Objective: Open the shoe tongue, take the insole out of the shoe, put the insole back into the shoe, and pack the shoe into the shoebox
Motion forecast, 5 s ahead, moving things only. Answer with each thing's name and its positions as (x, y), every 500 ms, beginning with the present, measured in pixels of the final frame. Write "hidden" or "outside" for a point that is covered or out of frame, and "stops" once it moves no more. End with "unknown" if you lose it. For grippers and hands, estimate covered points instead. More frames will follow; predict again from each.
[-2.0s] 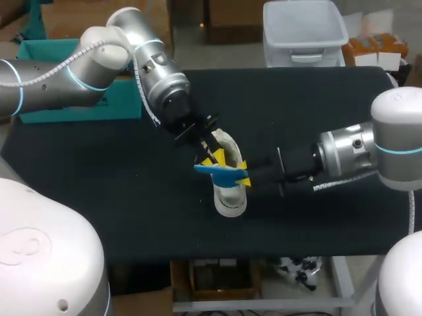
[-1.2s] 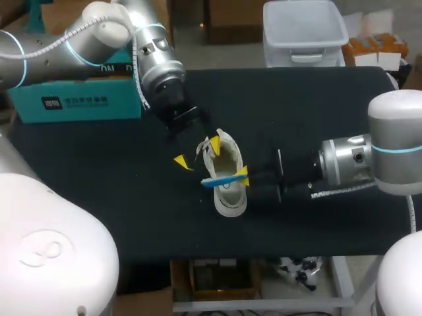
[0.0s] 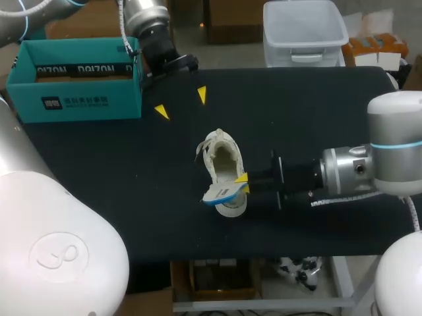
robot's left gripper: (185, 104) (186, 107) (187, 106) (182, 129) (190, 156) (190, 171) (194, 181) (207, 180) (212, 180) (214, 175) (217, 177)

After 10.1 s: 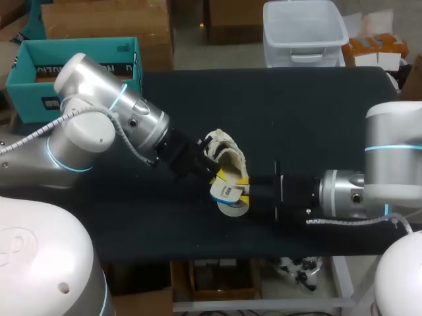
white insole with blue underside: (229, 178) (228, 177) (229, 176) (230, 174) (230, 172) (231, 172) stops
robot's right gripper: (241, 192) (238, 191) (239, 189) (238, 182) (240, 187) (242, 186) (241, 183) (240, 183) (246, 187) (244, 187) (241, 183)

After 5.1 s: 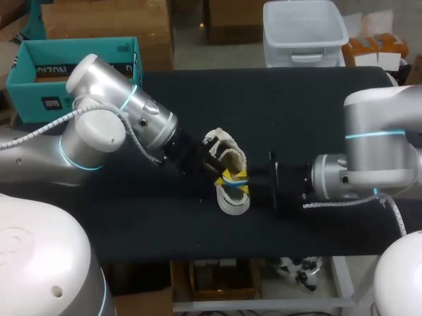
robot's left gripper: (227, 178) (228, 177) (225, 175) (208, 158) (187, 143) (171, 147) (172, 143) (169, 140) (174, 144) (182, 152) (191, 161)
robot's right gripper: (241, 183) (243, 186) (243, 187) (239, 195) (241, 196) (235, 189) (235, 193) (233, 190) (250, 177) (269, 172) (275, 161)

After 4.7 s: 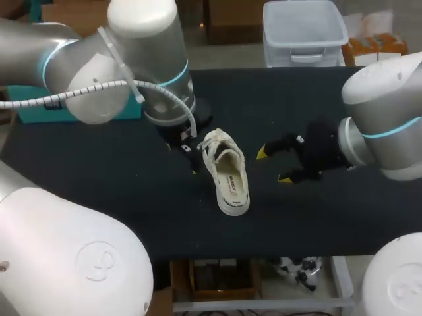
canvas sneaker with white laces: (226, 172) (226, 172) (226, 172) (226, 172) (227, 172) (228, 173) (222, 165) (203, 137) (179, 100) (138, 73) (92, 49)
white insole with blue underside: (228, 172) (228, 172) (228, 172) (228, 172) (228, 172) (229, 173) (222, 167) (202, 140) (177, 103) (135, 76) (89, 52)
robot's left gripper: (186, 155) (196, 162) (203, 168) (207, 156) (213, 163) (216, 164) (212, 155) (207, 130) (179, 85) (132, 30) (85, 21)
robot's right gripper: (273, 167) (275, 158) (281, 155) (284, 153) (301, 152) (307, 158) (309, 156) (305, 155) (306, 161) stops

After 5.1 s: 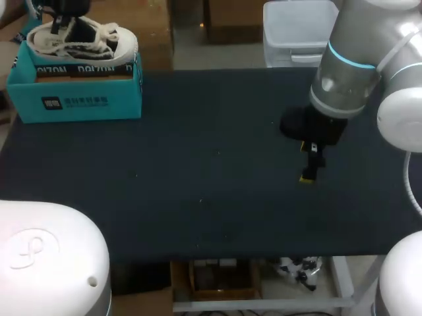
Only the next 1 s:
canvas sneaker with white laces: (83, 44) (76, 47) (83, 68)
white insole with blue underside: (80, 47) (74, 49) (80, 70)
robot's left gripper: (80, 22) (74, 28) (81, 50)

